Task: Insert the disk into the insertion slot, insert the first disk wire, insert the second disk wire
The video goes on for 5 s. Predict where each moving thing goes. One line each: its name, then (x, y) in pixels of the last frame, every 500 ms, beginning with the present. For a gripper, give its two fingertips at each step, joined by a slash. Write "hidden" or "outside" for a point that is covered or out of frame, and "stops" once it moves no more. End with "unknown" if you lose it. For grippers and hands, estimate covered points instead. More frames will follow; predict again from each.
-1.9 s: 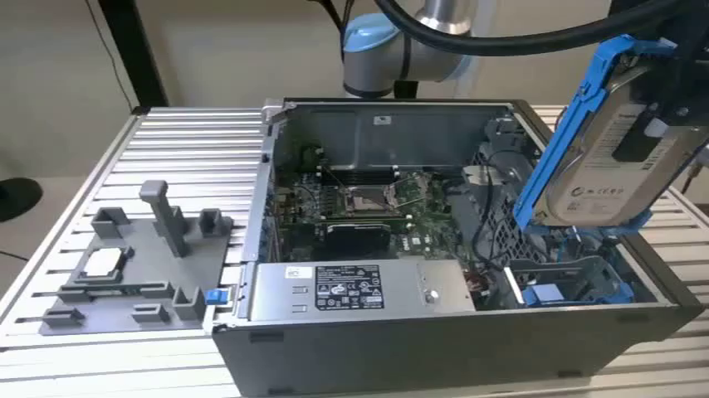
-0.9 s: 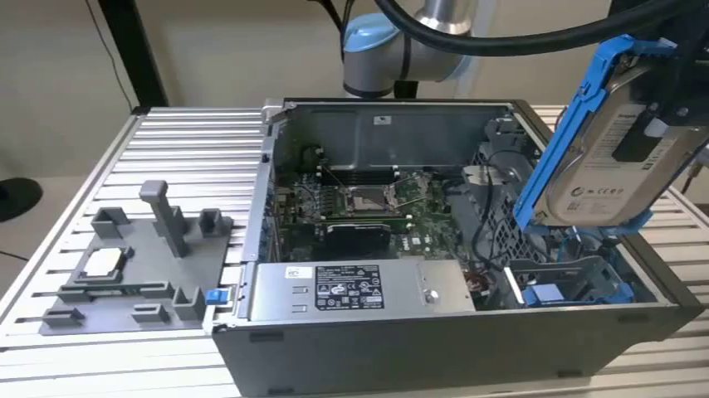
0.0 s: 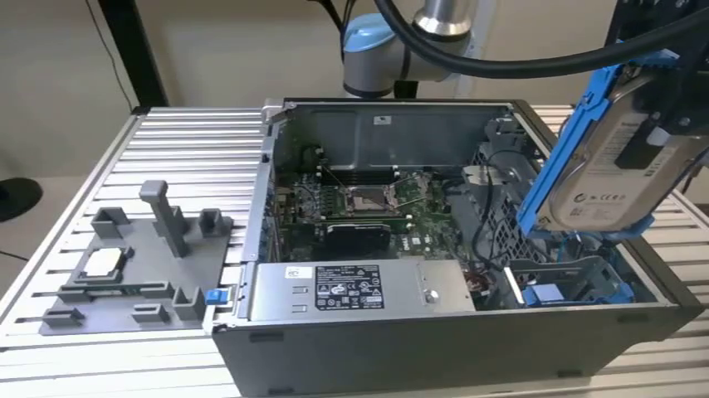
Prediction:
hard disk in blue caddy: (622, 154) (629, 158) (634, 162) (637, 165) (638, 168) (635, 178) (634, 184) (627, 191) (624, 196) stops
gripper: (618, 154)/(618, 154) (628, 158)/(628, 158) (635, 162)/(635, 162) (638, 165)/(638, 165) (639, 169)/(639, 169) (637, 178)/(637, 178) (634, 186)/(634, 186) (629, 193)/(629, 193) (627, 196)/(627, 196) stops

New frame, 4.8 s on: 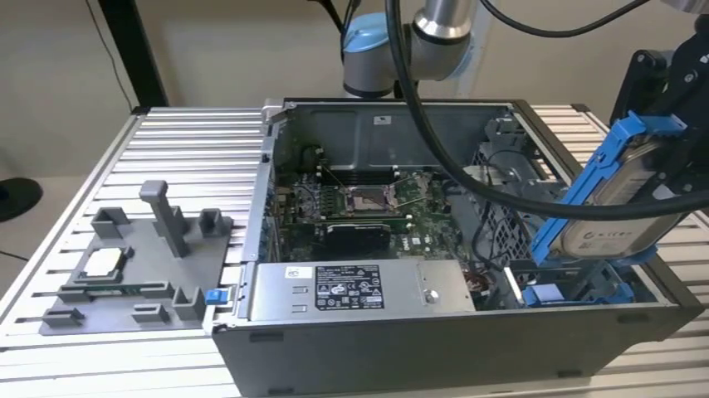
hard disk in blue caddy: (624, 197) (621, 198) (618, 200) (615, 202) (612, 204) (610, 206) (608, 209) (606, 211) (603, 214) (601, 216) (599, 218)
gripper: (626, 196)/(626, 196) (618, 194)/(618, 194) (616, 197)/(616, 197) (614, 200)/(614, 200) (613, 200)/(613, 200) (613, 201)/(613, 201) (610, 205)/(610, 205) (606, 210)/(606, 210) (604, 214)/(604, 214) (602, 217)/(602, 217) (600, 219)/(600, 219)

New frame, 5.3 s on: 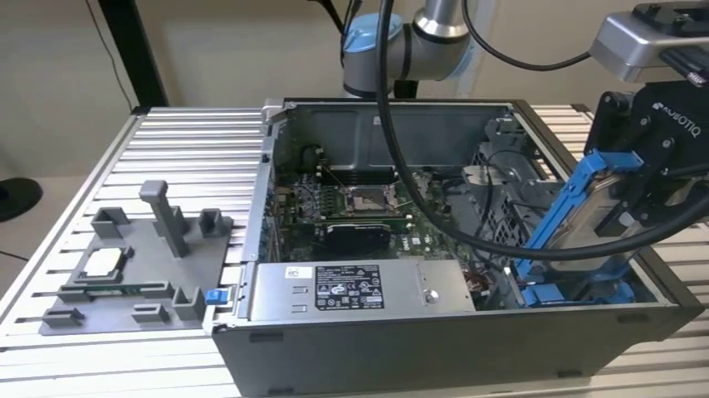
hard disk in blue caddy: (598, 219) (596, 220) (593, 222) (593, 223) (592, 226) (588, 230) (585, 234) (584, 236) (584, 237) (584, 237) (571, 258)
gripper: (599, 220)/(599, 220) (596, 221)/(596, 221) (593, 223)/(593, 223) (592, 224)/(592, 224) (590, 228)/(590, 228) (586, 233)/(586, 233) (583, 238)/(583, 238) (582, 239)/(582, 239) (581, 240)/(581, 240) (581, 240)/(581, 240) (567, 200)/(613, 270)

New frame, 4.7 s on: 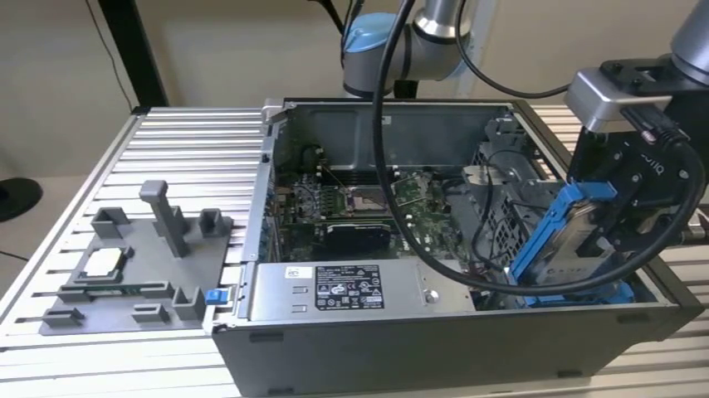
hard disk in blue caddy: (584, 238) (563, 271) (551, 291) stops
gripper: (581, 240)/(581, 240) (567, 200)/(613, 270) (570, 196)/(617, 266) (572, 192)/(620, 262) (573, 185)/(622, 254) (570, 181)/(618, 249) (567, 182)/(613, 250) stops

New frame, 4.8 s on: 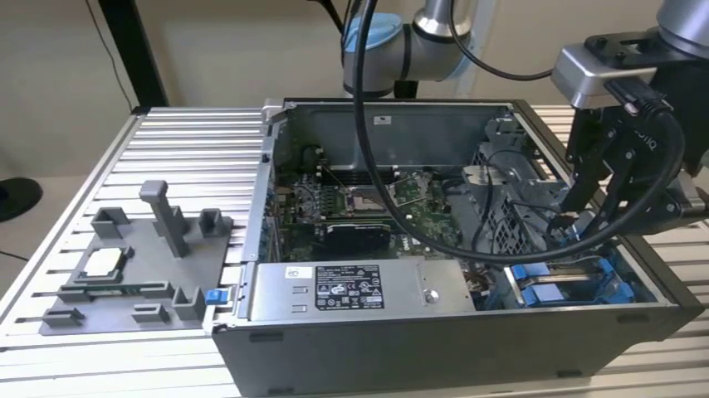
gripper: (566, 182)/(612, 250) (564, 181)/(608, 249) (560, 179)/(602, 247) (558, 181)/(599, 249) (556, 178)/(595, 246) stops

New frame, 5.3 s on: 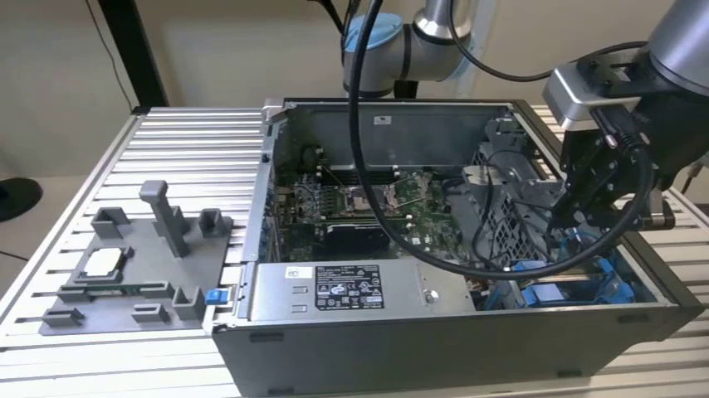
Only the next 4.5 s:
gripper: (564, 217)/(564, 217) (564, 217)/(564, 217) (565, 217)/(565, 217) (566, 217)/(566, 217) (567, 219)/(567, 219) (572, 224)/(572, 224) (580, 230)/(580, 230) (588, 235)/(588, 235) (594, 238)/(594, 238) (595, 240)/(595, 240)

